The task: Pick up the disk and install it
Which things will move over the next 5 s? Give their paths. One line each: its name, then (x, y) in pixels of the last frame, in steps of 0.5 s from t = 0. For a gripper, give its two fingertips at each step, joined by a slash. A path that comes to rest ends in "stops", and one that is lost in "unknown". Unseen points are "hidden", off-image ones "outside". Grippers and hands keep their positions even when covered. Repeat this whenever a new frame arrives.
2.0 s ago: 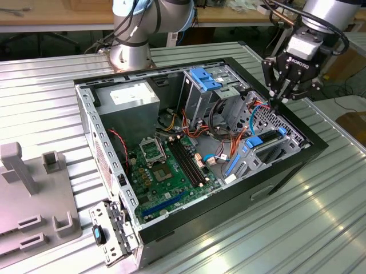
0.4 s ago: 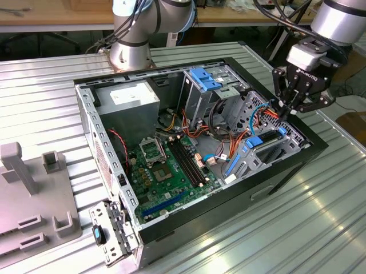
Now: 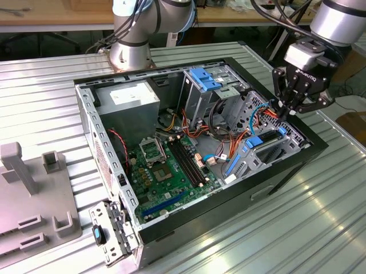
multicoloured SATA power cable: (260, 115) (258, 117) (257, 119) (256, 119) stops
gripper: (276, 114)/(279, 115) (272, 116)/(274, 118) (269, 119)/(272, 121) (270, 119)/(272, 121) (270, 121)/(273, 123) (270, 122)/(272, 124) (270, 123)/(273, 125) stops

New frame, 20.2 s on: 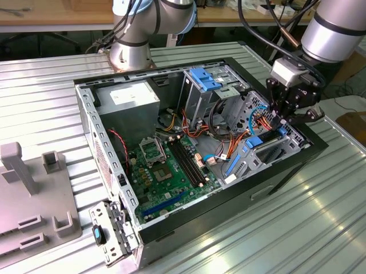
gripper: (271, 123)/(271, 123) (276, 114)/(277, 114) (281, 107)/(281, 107) (274, 103)/(274, 103) (270, 99)/(270, 99) (268, 99)/(271, 102) (265, 100)/(276, 107) (267, 104)/(278, 111) (267, 107)/(278, 114) (271, 113)/(273, 114) (270, 114)/(272, 115)

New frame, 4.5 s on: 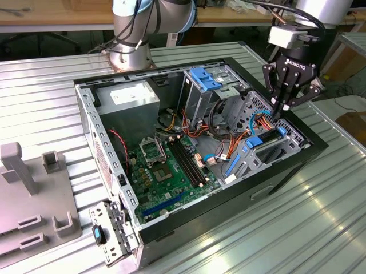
gripper: (271, 113)/(273, 114) (270, 114)/(272, 115) (270, 119)/(273, 120) (267, 121)/(270, 123) (265, 120)/(267, 122) (263, 119)/(265, 121) (262, 119)/(264, 121) (264, 121)/(266, 123) (264, 122)/(266, 124) (264, 124)/(266, 126) (263, 126)/(265, 128)

